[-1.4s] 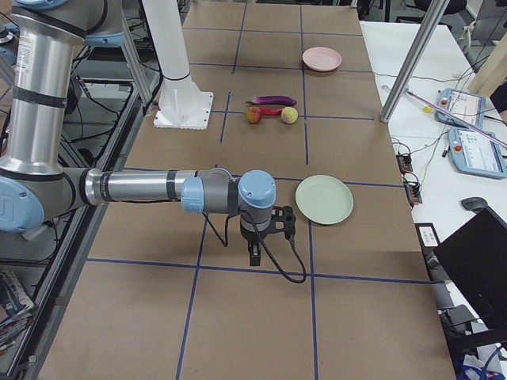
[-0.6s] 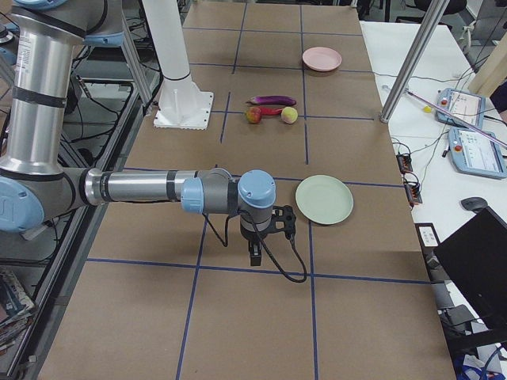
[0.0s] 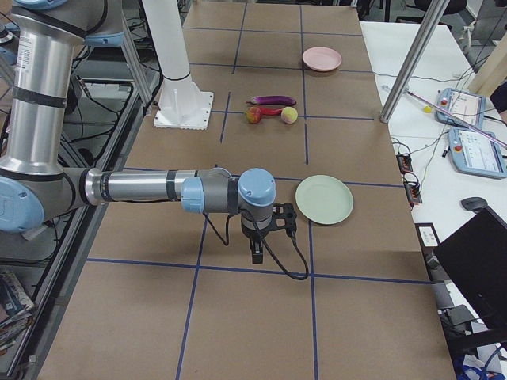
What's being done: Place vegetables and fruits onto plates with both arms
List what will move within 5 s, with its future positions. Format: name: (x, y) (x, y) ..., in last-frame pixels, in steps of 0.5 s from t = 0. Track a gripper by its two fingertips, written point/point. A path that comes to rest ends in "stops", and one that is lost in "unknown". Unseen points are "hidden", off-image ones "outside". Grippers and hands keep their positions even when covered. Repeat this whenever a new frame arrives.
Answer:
red pomegranate: (253, 116) (253, 116) (253, 116) (253, 116) (253, 116) (253, 116) (253, 116) (253, 116) (262, 118) (272, 121) (282, 127)
robot's right gripper: (254, 231)/(256, 258) (256, 232)/(259, 259) (266, 209)/(270, 234) (278, 166)/(278, 188) (276, 137)/(273, 157) (265, 110)/(260, 126) (260, 100)/(253, 114) (259, 102)/(253, 115) (254, 112)/(249, 123) (260, 109)/(255, 118) (283, 126)/(280, 136)

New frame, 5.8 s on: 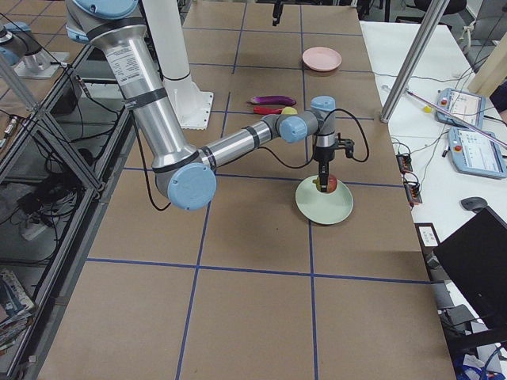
red pomegranate: (327, 184) (329, 194) (327, 202) (324, 210) stops
yellow peach: (289, 115) (289, 115) hidden hidden hidden (289, 115) (289, 115) (289, 115) (291, 114) (300, 120) (317, 151)
purple eggplant: (273, 101) (273, 101) (273, 101) (273, 101) (278, 95) (288, 84) (300, 71) (312, 58) (320, 51) stops
robot's left gripper: (276, 24)/(273, 27) (272, 66)/(270, 72) (270, 83)/(269, 91) (268, 94)/(267, 101) (269, 99)/(268, 102) (290, 77)/(290, 80) (308, 54)/(309, 56) (311, 50)/(313, 52) (312, 52)/(313, 54) (315, 47)/(318, 54) (310, 50)/(315, 58)
robot's right gripper: (323, 180)/(323, 191) (326, 192)/(327, 204) (324, 177)/(325, 193) (319, 159)/(320, 176) (309, 144)/(308, 161) (294, 115)/(289, 130) (290, 99)/(282, 112) (290, 105)/(281, 116) (291, 111)/(284, 121) (300, 114)/(293, 124) (317, 148)/(313, 158)

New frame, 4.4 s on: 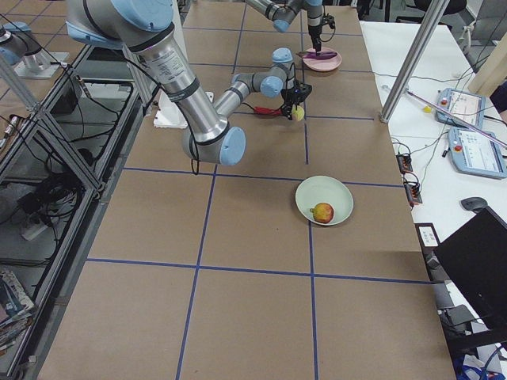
yellow peach: (296, 113) (313, 145) (326, 174) (331, 196) (324, 196) (315, 193) (311, 192) stops
red chili pepper: (269, 111) (269, 111) (269, 111) (269, 111) (269, 111) (269, 111) (284, 95) (309, 70) (325, 54) (324, 58) (324, 63)
robot's left gripper: (314, 49)/(317, 56) (313, 47)/(318, 54) (293, 71)/(296, 78) (276, 89)/(277, 98) (267, 101)/(264, 110) (265, 108)/(261, 116) (278, 102)/(278, 104) (313, 68)/(314, 69) (322, 52)/(324, 55) (316, 43)/(319, 51) (295, 21)/(293, 28)
robot's right gripper: (297, 111)/(290, 120) (314, 139)/(309, 149) (324, 174)/(322, 185) (327, 179)/(325, 193) (325, 170)/(323, 185) (325, 167)/(323, 183) (321, 162)/(318, 179) (304, 149)/(302, 167) (292, 141)/(288, 160) (283, 142)/(279, 161) (268, 171)/(264, 192)

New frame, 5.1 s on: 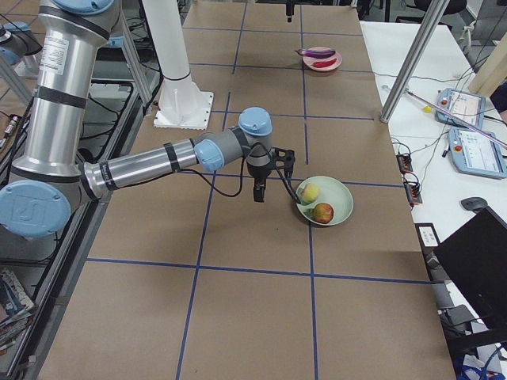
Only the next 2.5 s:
robot's left gripper: (291, 16)/(289, 23) outside/(280, 1) outside outside outside outside
robot's right gripper: (264, 178)/(261, 200) (253, 198)/(252, 222) (252, 203)/(250, 227) (251, 207)/(250, 232) (249, 210)/(249, 235) (244, 219)/(246, 245)

